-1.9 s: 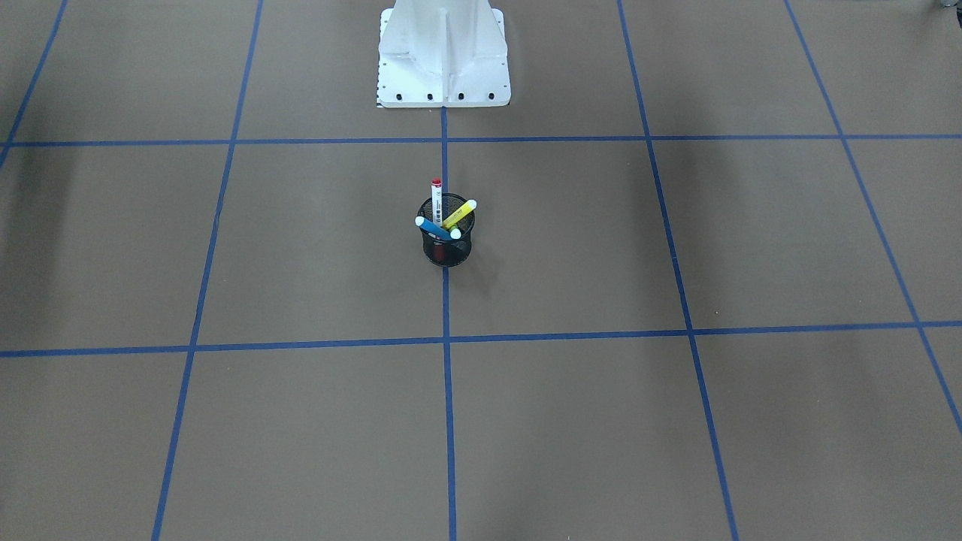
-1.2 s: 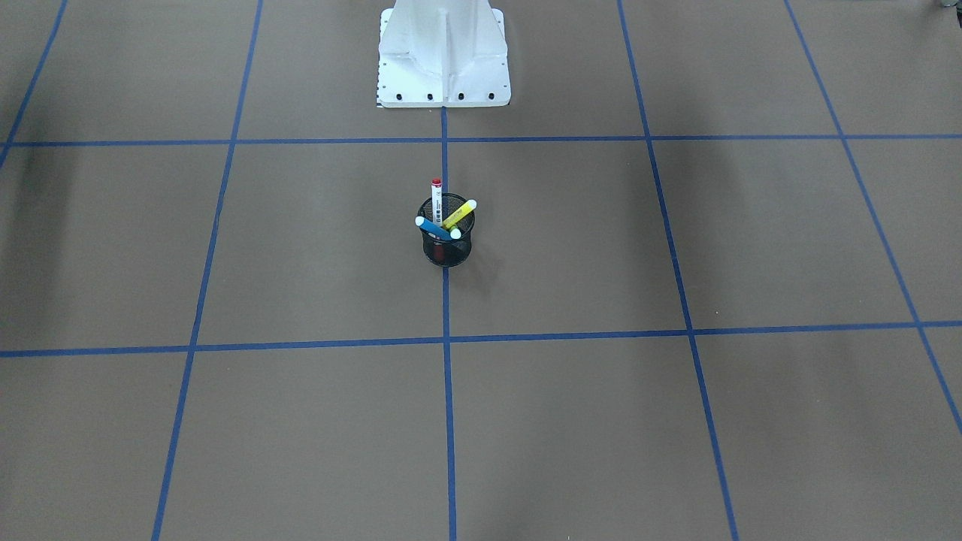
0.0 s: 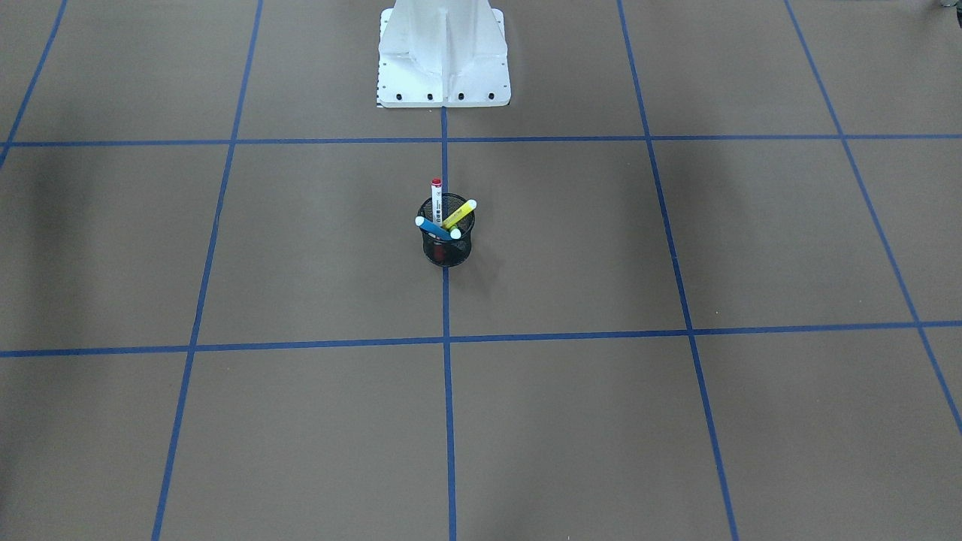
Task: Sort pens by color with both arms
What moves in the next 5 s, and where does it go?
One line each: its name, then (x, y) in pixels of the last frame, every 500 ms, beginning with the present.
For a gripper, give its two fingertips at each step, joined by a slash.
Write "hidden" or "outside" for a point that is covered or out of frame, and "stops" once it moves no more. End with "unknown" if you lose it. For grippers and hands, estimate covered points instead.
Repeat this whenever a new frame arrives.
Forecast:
robot's left gripper: outside outside outside/(958, 236) outside/(912, 247) (919, 276)/(857, 255) (913, 278)/(851, 257) stops
robot's right gripper: outside outside (96, 282)/(18, 327) (238, 256)/(172, 300) (342, 228)/(284, 265) (394, 200)/(339, 229) (450, 199)/(399, 221) (449, 206)/(410, 226) (433, 213)/(402, 229) (433, 211)/(408, 225) (431, 211)/(410, 223)

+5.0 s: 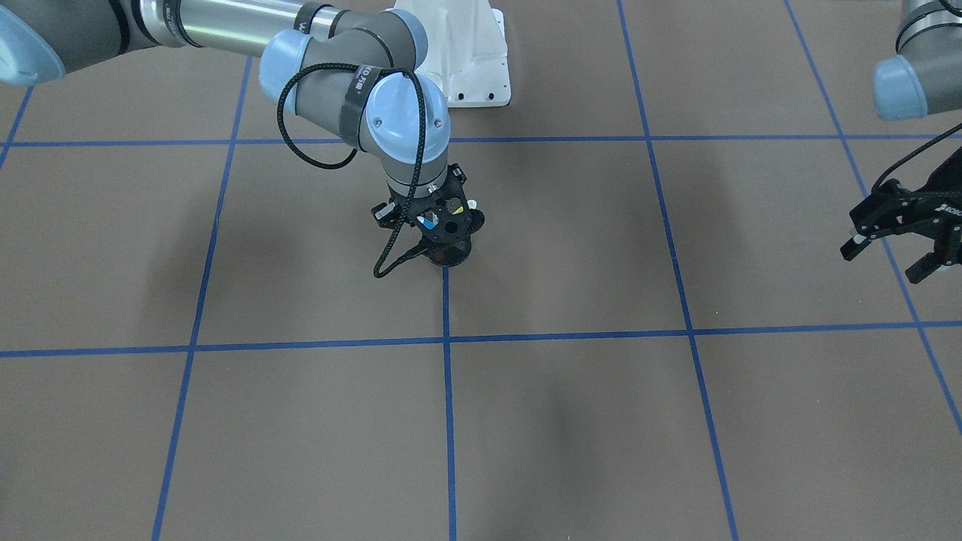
blue pen: (440, 233) (441, 230) (442, 227) (443, 224) (443, 207) (394, 243) (347, 287) (332, 329) (317, 371) (314, 388) (315, 397)
robot's right gripper: (432, 211)/(410, 223) (430, 217)/(414, 227) (434, 220)/(422, 227) (438, 209)/(429, 215) (434, 174)/(424, 181) (397, 182)/(384, 188) (339, 264)/(323, 267) (335, 342)/(321, 343) (327, 349)/(314, 348) (308, 367)/(297, 367) (308, 369)/(295, 369)

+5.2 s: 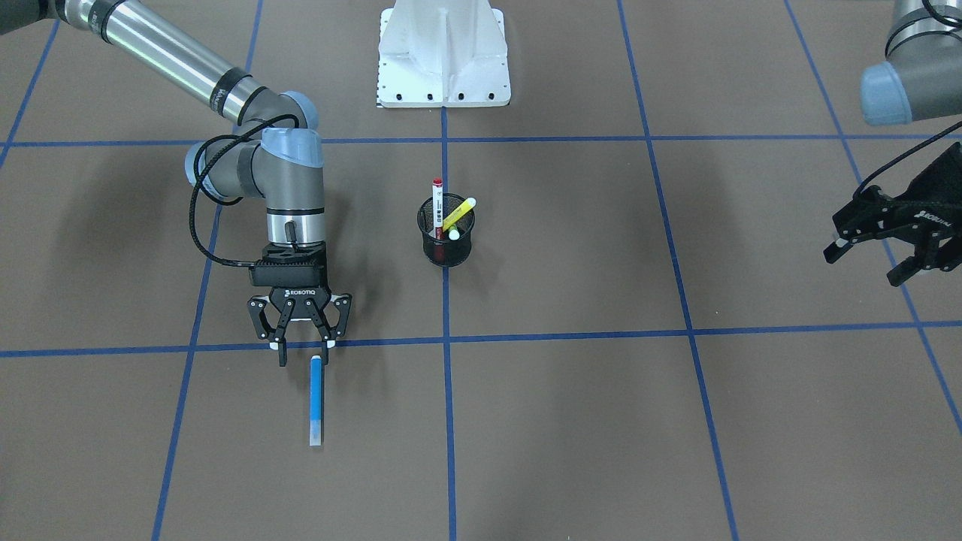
robot's left gripper: (889, 281)/(829, 260) (883, 283)/(823, 262) (823, 288)/(764, 271) (734, 273)/(670, 260) (614, 229)/(549, 222) (499, 205)/(437, 203) (460, 193)/(410, 193) (447, 182)/(409, 182) (446, 181)/(412, 180) (447, 183)/(418, 183) (448, 184)/(425, 184)
robot's right gripper: (321, 365)/(287, 367) (336, 359)/(276, 366) (301, 353)/(235, 364) (223, 338)/(147, 360) (161, 337)/(78, 366) (144, 337)/(61, 367) (136, 335)/(54, 365) stops

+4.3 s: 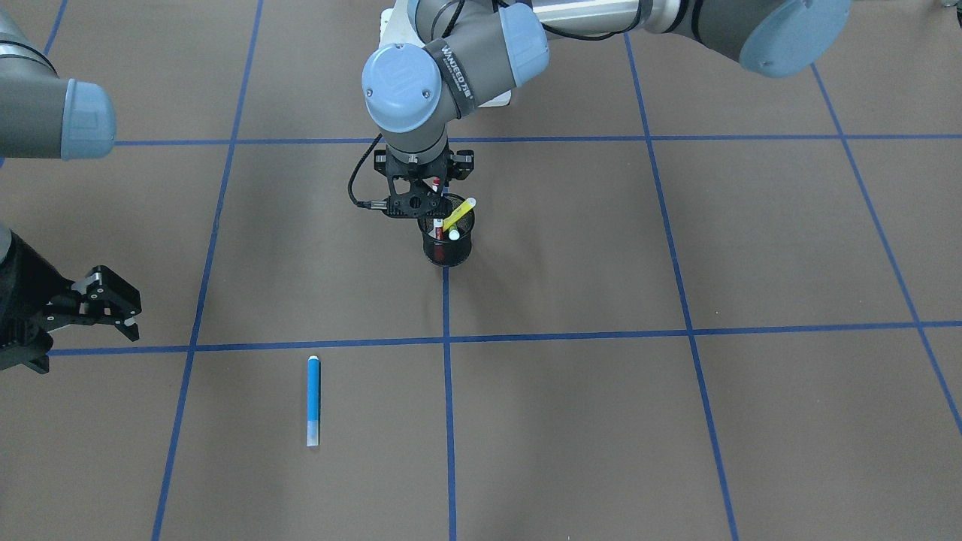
red and white marker: (437, 221) (435, 214) (432, 208) (428, 202) (419, 200) (411, 197) (400, 268) (388, 361) (382, 385) (377, 396) (371, 406)
robot's left gripper: (446, 182)/(415, 182) (450, 184)/(422, 184) (440, 182)/(428, 182) (433, 168)/(424, 167) (429, 126)/(419, 125) (422, 138)/(411, 137) (400, 226)/(389, 225) (396, 314)/(385, 313) (390, 370)/(379, 370) (389, 373)/(379, 372) (383, 365)/(369, 365)

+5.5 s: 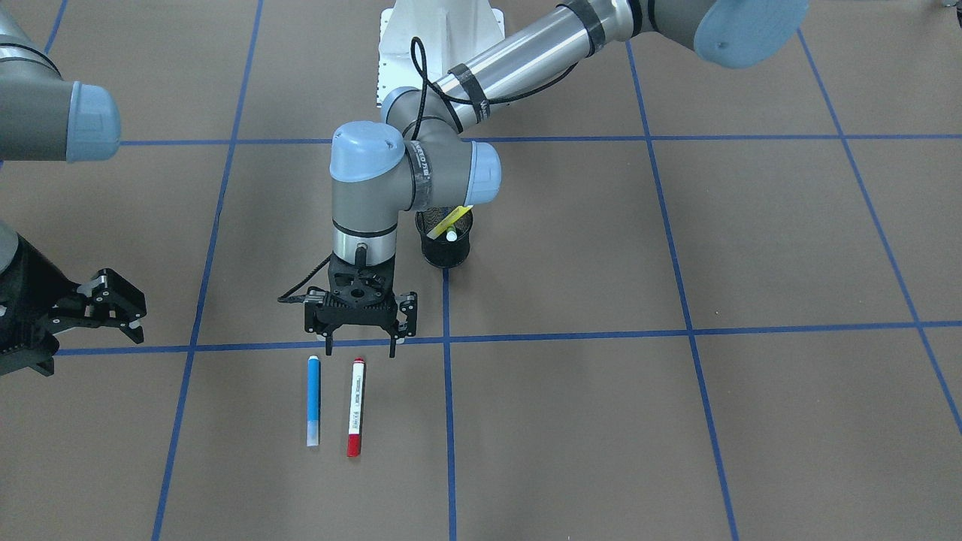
robot's left gripper: (390, 356)/(335, 353) (393, 308)/(327, 307) (494, 252)/(427, 248) (633, 229)/(563, 219) (772, 233)/(697, 217) (820, 223)/(743, 207) stops
robot's right gripper: (139, 338)/(56, 367) (142, 336)/(59, 365) (217, 313)/(139, 336) (346, 276)/(274, 290) (468, 246)/(401, 253) (510, 234)/(450, 241) (495, 226)/(445, 234) (471, 236)/(445, 241) (461, 241)/(434, 247) (464, 237)/(436, 243) (461, 234)/(437, 239)

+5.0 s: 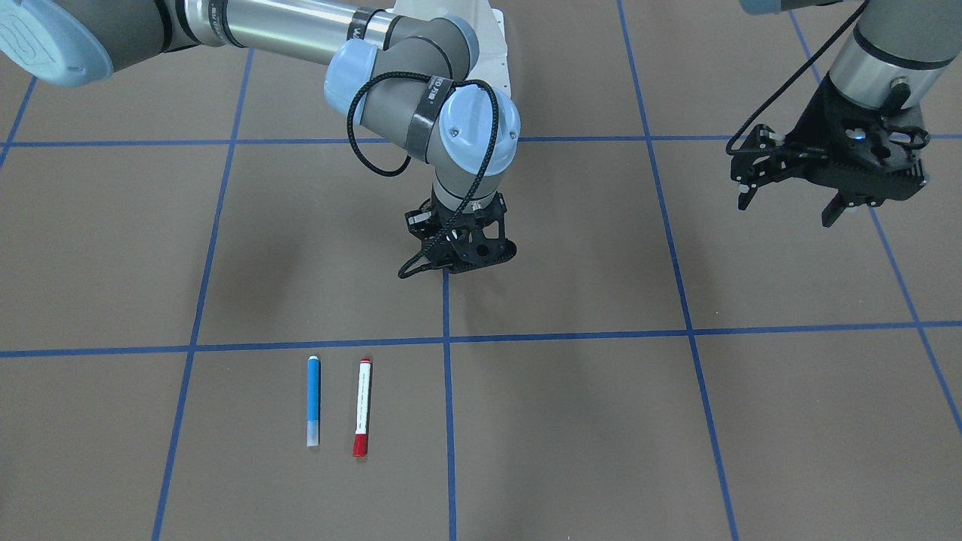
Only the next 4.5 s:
green pen: hidden hidden hidden (455, 203) (440, 251) (436, 325) (427, 392) (400, 414) (413, 383) (425, 352)
robot's left gripper: (822, 221)/(744, 206) (821, 221)/(744, 206) (821, 221)/(744, 206) (819, 221)/(742, 206) (815, 222)/(739, 208) (812, 221)/(737, 208) (806, 224)/(732, 211) stops
robot's right gripper: (462, 234)/(437, 239) (458, 232)/(448, 235) (467, 219)/(456, 222) (459, 195)/(447, 198) (444, 237)/(430, 239) (435, 314)/(422, 314) (435, 366)/(422, 364) (405, 391)/(393, 388) (410, 397)/(398, 395) (425, 390)/(399, 385)

